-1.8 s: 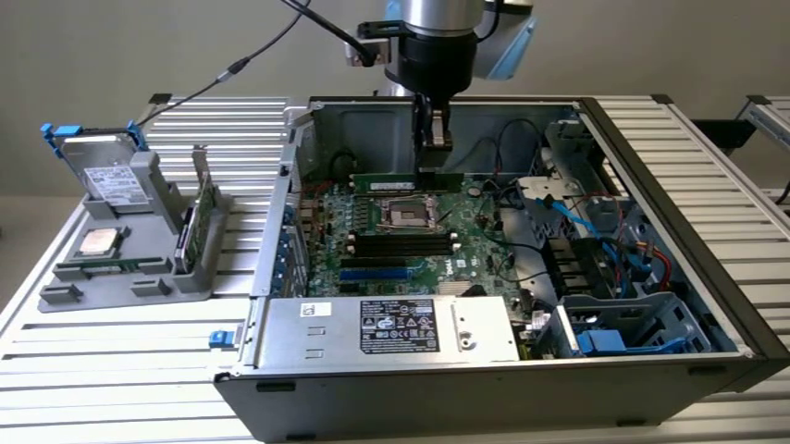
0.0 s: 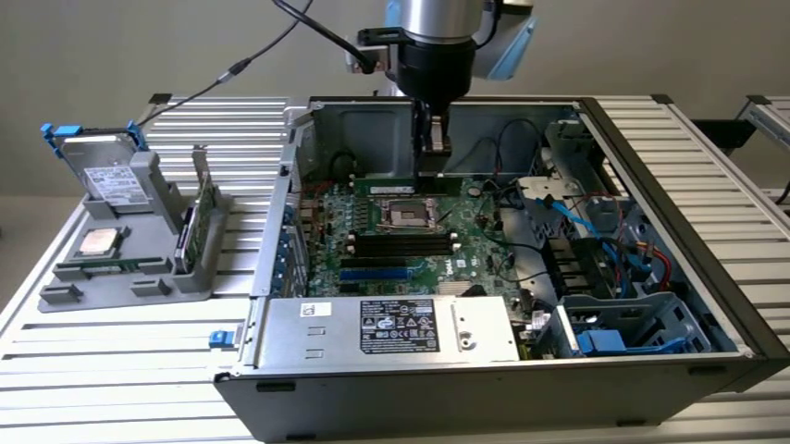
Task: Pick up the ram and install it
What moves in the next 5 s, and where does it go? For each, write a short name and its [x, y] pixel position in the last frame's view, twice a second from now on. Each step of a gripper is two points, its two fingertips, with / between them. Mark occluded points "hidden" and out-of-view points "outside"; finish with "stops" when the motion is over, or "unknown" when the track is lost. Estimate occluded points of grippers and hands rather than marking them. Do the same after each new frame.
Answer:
green RAM stick: [407, 187] [407, 192] [406, 197] [406, 202] [405, 207] [404, 213] [403, 220] [403, 227] [402, 231] stops
gripper: [422, 184]/[422, 186] [421, 189]/[421, 191] [420, 194]/[420, 197] [419, 200]/[419, 202] [418, 205]/[419, 207] [418, 210]/[418, 212] [417, 215]/[418, 217] [416, 222]/[416, 224] [416, 226]/[417, 228] stops

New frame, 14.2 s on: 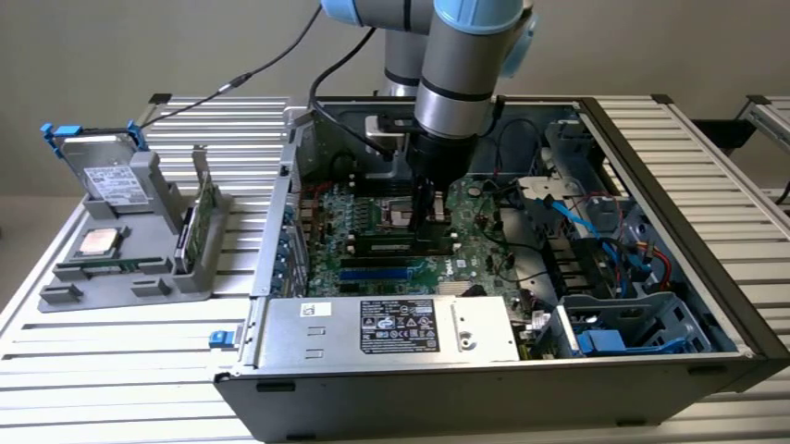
gripper: [415, 232]/[418, 245] [415, 225]/[419, 246] [412, 218]/[416, 240] [411, 220]/[414, 236] [411, 225]/[413, 232] [412, 229]/[412, 229] [412, 229]/[412, 229] [412, 229]/[412, 229] [414, 228]/[414, 229] [428, 228]/[428, 228] [432, 230]/[432, 230]

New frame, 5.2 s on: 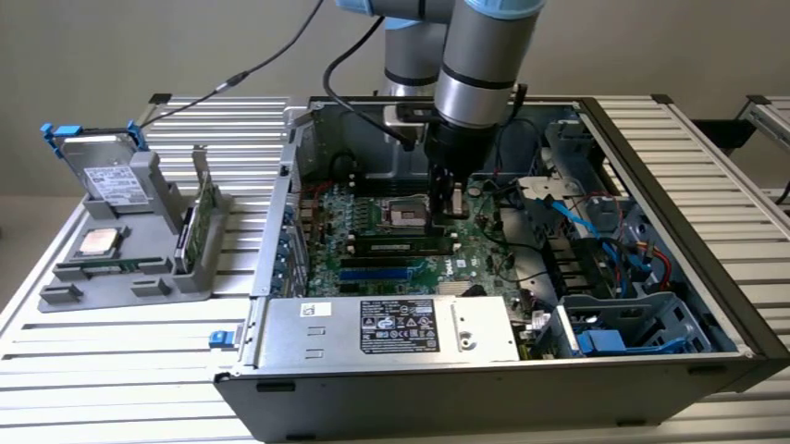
gripper: [432, 231]/[432, 232] [432, 235]/[432, 235] [432, 237]/[432, 237] [431, 230]/[431, 230] [420, 230]/[420, 230] [407, 230]/[407, 230] [397, 231]/[397, 231] stops

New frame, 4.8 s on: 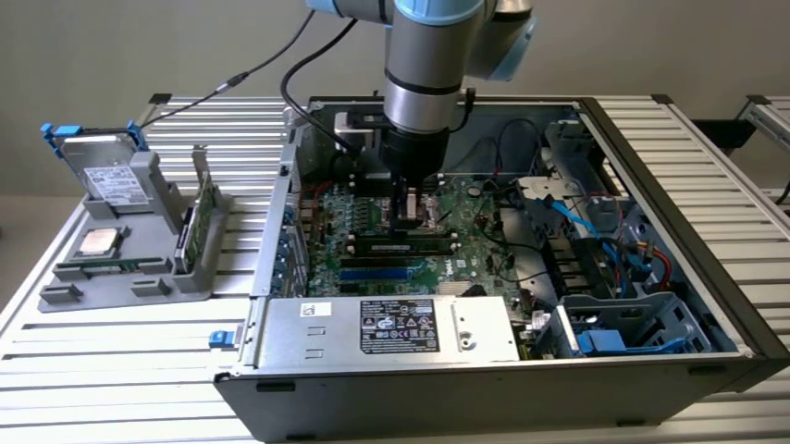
gripper: [397, 236]/[397, 236] [396, 237]/[396, 237] [396, 236]/[396, 236] [397, 232]/[397, 232] [405, 231]/[405, 231] [414, 231]/[414, 231] stops

